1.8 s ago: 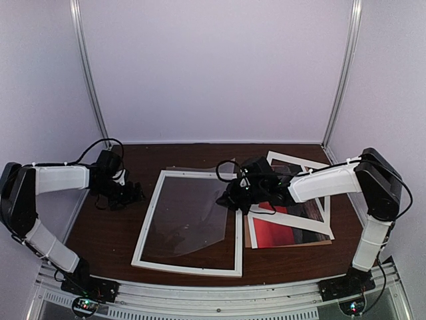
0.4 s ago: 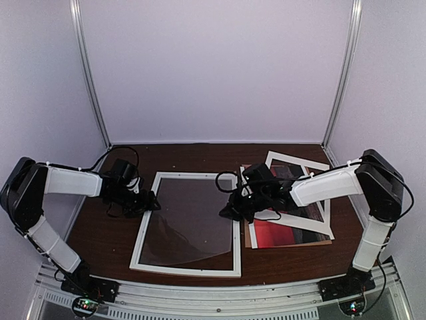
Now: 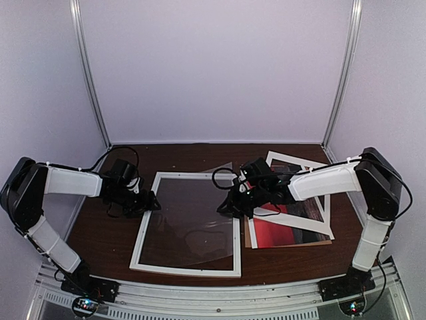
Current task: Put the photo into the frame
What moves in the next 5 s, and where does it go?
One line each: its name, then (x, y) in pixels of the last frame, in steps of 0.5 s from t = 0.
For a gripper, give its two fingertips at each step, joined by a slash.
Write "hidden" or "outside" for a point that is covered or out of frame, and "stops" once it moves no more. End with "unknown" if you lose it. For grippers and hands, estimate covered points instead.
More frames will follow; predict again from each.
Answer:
clear plastic sheet: (191, 216) (190, 215) (190, 213) (193, 204) (196, 199) (199, 195) (201, 191) (178, 189) (181, 210) (186, 217) (191, 218)
robot's left gripper: (144, 214)/(160, 208) (144, 214)/(160, 208) (143, 214)/(160, 208) (144, 214)/(161, 207) (148, 214)/(164, 205) (150, 220)/(165, 211) (130, 202)/(149, 193) (110, 193)/(130, 183) (108, 193)/(128, 183) (109, 194)/(129, 184) (111, 195)/(131, 185)
robot's right gripper: (218, 210)/(221, 212) (219, 207)/(222, 209) (220, 206)/(220, 206) (216, 190)/(216, 190) (225, 186)/(225, 186) (227, 181)/(227, 181) (216, 168)/(216, 168) (190, 154)/(190, 154) (203, 201)/(203, 201) (213, 211)/(213, 211) (219, 214)/(219, 214)

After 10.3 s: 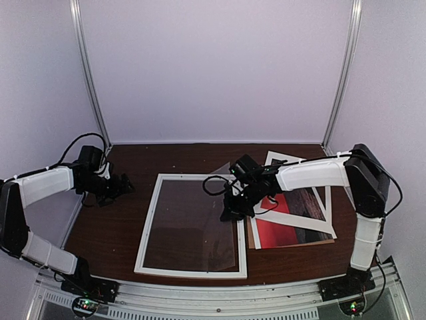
robot's left gripper: (116, 200)/(135, 190) (117, 201)/(136, 191) (122, 201)/(141, 192) (151, 204)/(170, 198) (174, 207)/(193, 201) (176, 210)/(195, 204) stops
robot's right gripper: (221, 220)/(222, 221) (219, 222)/(223, 223) (215, 221)/(226, 223) (214, 222)/(229, 225) (214, 223)/(230, 225) (214, 223)/(230, 225) (215, 224)/(231, 226) (217, 223)/(233, 225) (221, 221)/(237, 223) (228, 218)/(245, 219) (229, 213)/(244, 213)

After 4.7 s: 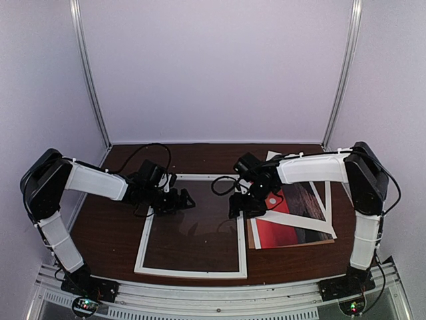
robot's left gripper: (175, 211)/(194, 205) (175, 211)/(194, 205) (171, 196)/(192, 193) (171, 176)/(193, 176) (169, 182)/(190, 182) (170, 185)/(191, 185) (169, 186)/(190, 187) (180, 170)/(199, 172) (185, 176)/(204, 177) (185, 179)/(203, 179) (176, 170)/(196, 171)
robot's right gripper: (230, 217)/(247, 217) (223, 202)/(239, 201) (218, 189)/(232, 188) (217, 180)/(230, 179) (217, 182)/(230, 182) (218, 183)/(230, 183) (218, 184)/(231, 184) (218, 185)/(230, 184) (218, 184)/(230, 184) (218, 183)/(231, 183) (227, 174)/(240, 175)

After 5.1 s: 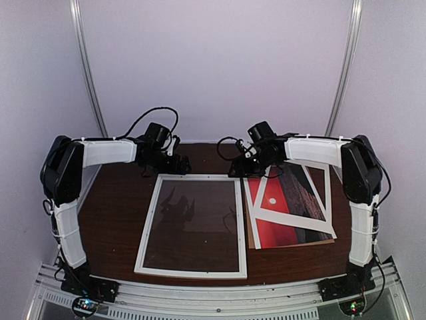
robot's left gripper: (170, 169)/(190, 170) (152, 169)/(172, 169) (159, 167)/(176, 171) (168, 170)/(180, 176) (169, 174)/(180, 178) (165, 179)/(175, 184) (167, 185)/(175, 188) (168, 187)/(175, 191) (169, 187)/(173, 191) (168, 186)/(170, 187) (169, 184)/(169, 184)
robot's right gripper: (229, 176)/(243, 176) (222, 194)/(235, 193) (217, 206)/(231, 205) (237, 215)/(252, 212) (238, 222)/(248, 220) (237, 217)/(241, 216) (238, 213)/(241, 212) stops

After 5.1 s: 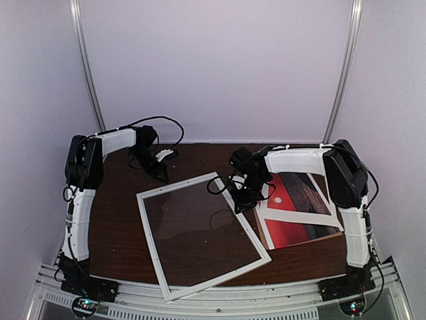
robot's left gripper: (167, 182)/(167, 182) (159, 181)/(165, 183) (159, 188)/(165, 191) (160, 188)/(164, 191) (161, 189)/(164, 191) (163, 187)/(164, 187) (163, 186)/(163, 186) (160, 182)/(163, 183) (167, 183)/(173, 184) (172, 186)/(178, 189) (173, 187)/(176, 189)

